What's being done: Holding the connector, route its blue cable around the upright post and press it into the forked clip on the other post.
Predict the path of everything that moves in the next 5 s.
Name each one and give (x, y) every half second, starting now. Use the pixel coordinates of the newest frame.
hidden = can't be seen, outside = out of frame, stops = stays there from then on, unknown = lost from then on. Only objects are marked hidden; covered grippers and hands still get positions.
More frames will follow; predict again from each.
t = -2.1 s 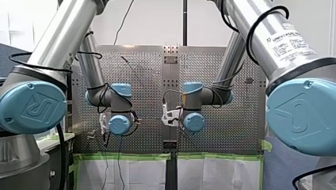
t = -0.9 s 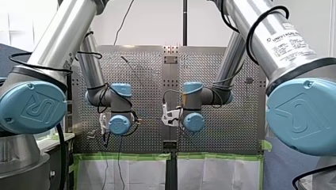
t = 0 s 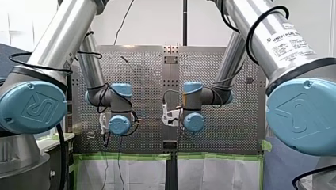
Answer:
blue cable with connector: (126, 136) (126, 136) (126, 136) (126, 136) (126, 136) (126, 136) (126, 136) (126, 136) (126, 137) (123, 140) (120, 146)
robot's right gripper: (180, 112) (180, 112) (180, 112) (180, 112) (180, 112) (180, 112) (180, 112) (180, 112) (181, 112) (176, 116) (162, 129)

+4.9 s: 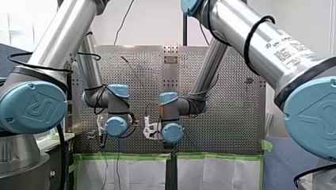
blue cable with connector: (120, 146) (121, 147) (118, 136) (116, 127) (114, 118) (111, 109) (108, 102) stops
robot's left gripper: (130, 118) (132, 113) (125, 105) (120, 96) (118, 82) (114, 66) (110, 51) (106, 51) (107, 47) (108, 53) (109, 56)
robot's right gripper: (165, 127) (159, 130) (163, 115) (164, 94) (162, 65) (162, 47) (164, 42) (162, 41) (160, 41) (162, 49) (167, 55)

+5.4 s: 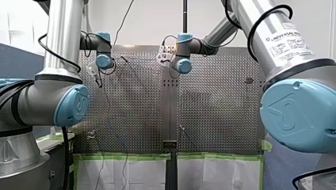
blue cable with connector: (109, 101) (114, 104) (119, 106) (122, 109) (125, 114) (128, 116) (131, 118) (134, 120) (135, 118) (136, 117) (136, 115)
robot's left gripper: (109, 64) (113, 71) (116, 72) stops
robot's right gripper: (168, 59) (168, 64) (168, 79) (169, 89) (171, 115) (176, 133) (186, 148) (199, 166) (211, 168) (209, 156) (214, 141)

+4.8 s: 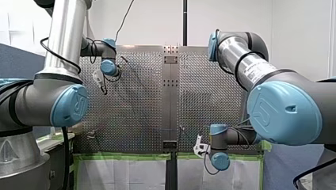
blue cable with connector: (136, 117) (136, 114) (136, 112) stops
robot's left gripper: (115, 72) (115, 72) (114, 73) (115, 75) (110, 73) (106, 72) (105, 53) (108, 42) (115, 47) (116, 42) (118, 45)
robot's right gripper: (212, 148) (216, 141) (223, 143) (228, 143) (226, 142) stops

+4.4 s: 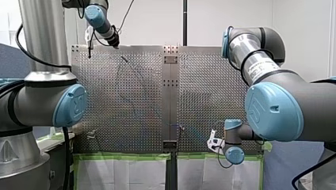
robot's left gripper: (116, 44) (117, 44) (116, 46) (113, 47) (114, 47) (117, 45) (126, 52) (133, 55) (143, 54) (145, 66) (138, 66)

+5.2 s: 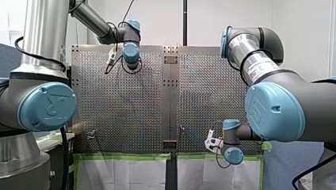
blue cable with connector: (143, 108) (145, 109) (145, 107) (146, 107) (147, 108) (148, 110) (149, 111) (150, 115) (152, 121) (153, 125) (154, 129)
robot's left gripper: (134, 66) (128, 70) (130, 68) (130, 62) (131, 68) (133, 68) (132, 68) (136, 80) (138, 84) (139, 95) (142, 101)

